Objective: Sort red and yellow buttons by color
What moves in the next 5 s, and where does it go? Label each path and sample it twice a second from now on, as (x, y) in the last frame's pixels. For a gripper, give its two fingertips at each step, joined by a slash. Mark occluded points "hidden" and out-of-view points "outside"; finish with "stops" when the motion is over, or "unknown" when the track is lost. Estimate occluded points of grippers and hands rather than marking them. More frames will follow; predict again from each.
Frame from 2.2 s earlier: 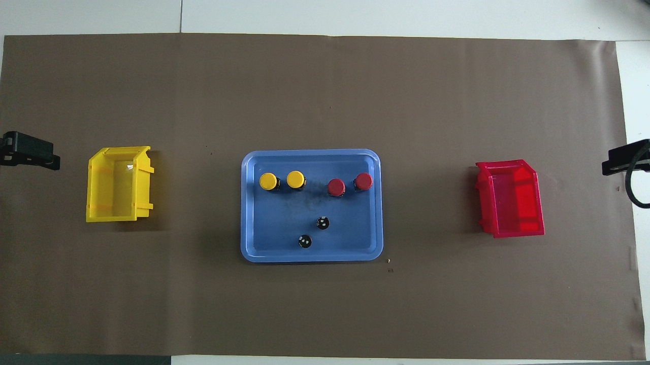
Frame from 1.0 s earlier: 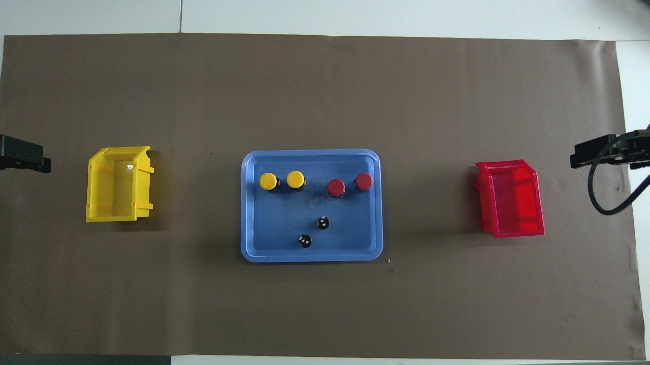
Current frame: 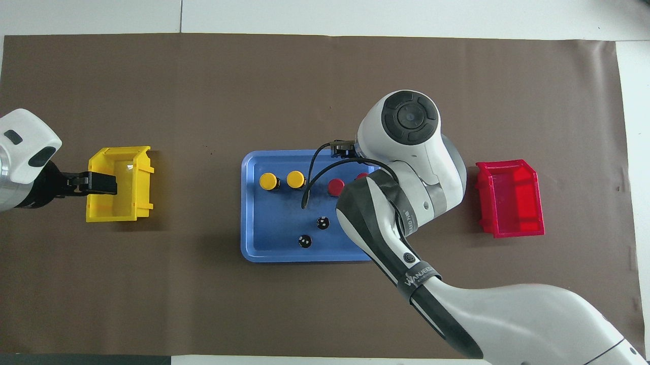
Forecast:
yellow button: (269, 181) (269, 181) (269, 181) (269, 181) (269, 181) (269, 181) (269, 181) hidden hidden (204, 191) (88, 194)
red button: (363, 182) (363, 182) (363, 182) (363, 182) (365, 182) (372, 179) hidden (520, 194) (521, 205) hidden hidden
robot's left gripper: (111, 187)/(62, 191) (172, 191)/(125, 193) (225, 189)/(183, 192) (251, 184)/(212, 192) (273, 173)/(237, 182) (277, 174)/(243, 183) (283, 179)/(255, 186) (277, 181)/(262, 185) (278, 182)/(262, 185) (218, 184)/(199, 187) (91, 192)/(73, 192)
robot's right gripper: (383, 153)/(346, 153) (382, 166)/(350, 166) (381, 172)/(354, 173) (376, 175)/(350, 177) (372, 178)/(356, 179) (397, 167)/(380, 168) (509, 164)/(491, 166) (538, 187)/(521, 190) (533, 203)/(516, 205) (524, 211)/(508, 214) (528, 213)/(505, 216)

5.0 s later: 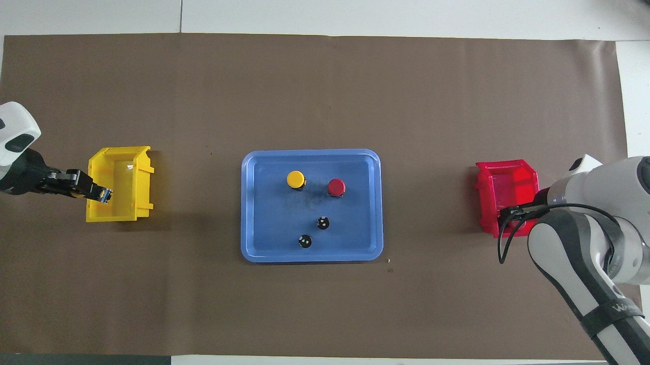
yellow button: (90, 194) (101, 199) (115, 203) (116, 203) (116, 203) (116, 203) (116, 203) (116, 203) (116, 203) (116, 203) hidden
red button: (336, 188) (336, 188) (336, 188) (336, 188) (336, 188) hidden hidden hidden hidden hidden (474, 156)
robot's left gripper: (95, 191)/(77, 191) (110, 199)/(93, 199) (119, 203)/(103, 202) (121, 202)/(105, 202) (122, 203)/(106, 203) (122, 203)/(106, 203) (123, 203)/(107, 203) (127, 203)/(103, 204) (123, 205)/(100, 205) (122, 191)/(85, 193) (246, 178)/(215, 185)
robot's right gripper: (528, 213)/(505, 216) (542, 207)/(519, 211) (493, 170)/(466, 173) (364, 164)/(336, 162) (352, 171)/(323, 173) (353, 180)/(327, 181) (348, 181)/(324, 183) (348, 182)/(325, 183) (346, 184)/(330, 185) (362, 175)/(345, 176) (467, 153)/(447, 156)

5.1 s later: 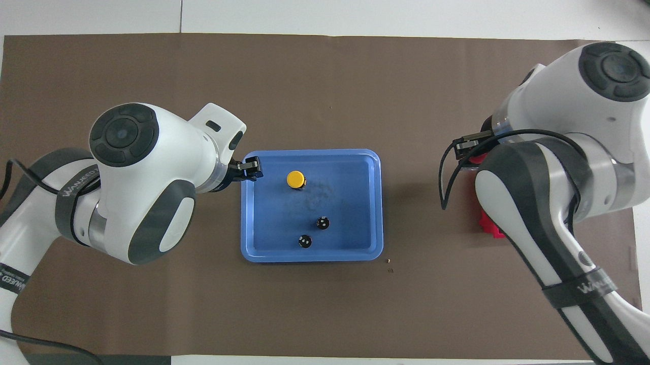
yellow button: (296, 180) (296, 180) (296, 180) (296, 180) (296, 180) (294, 181) (195, 177) (92, 170) (97, 169) (110, 174) (114, 176)
red button: (474, 156) (498, 168) (511, 181) (507, 186) stops
robot's left gripper: (254, 173)/(225, 179) (313, 160)/(285, 168) (313, 161)/(284, 167) (311, 167)/(283, 172) (308, 171)/(283, 176) (301, 176)/(285, 179) (196, 167)/(176, 169) (84, 163)/(64, 165) (105, 161)/(88, 163) (117, 167)/(101, 169) (121, 168)/(105, 171)
robot's right gripper: (489, 151)/(470, 154) (528, 163)/(511, 166) (520, 176)/(504, 179) (517, 182)/(501, 185) (522, 182)/(496, 187) (527, 180)/(501, 187) (564, 169)/(523, 179) (628, 170)/(575, 176) (641, 169)/(588, 171) (648, 166)/(595, 167) outside/(597, 163)

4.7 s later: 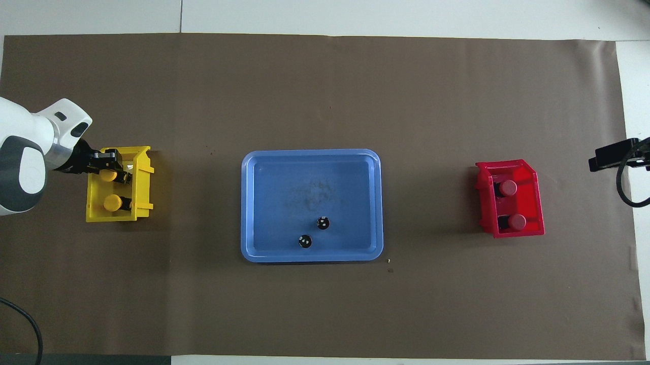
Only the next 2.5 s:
robot's left gripper: (118, 168)/(102, 170) (121, 168)/(105, 171) (122, 169)/(104, 172) (110, 166)/(87, 170) (100, 158)/(54, 163) (103, 158)/(52, 164)

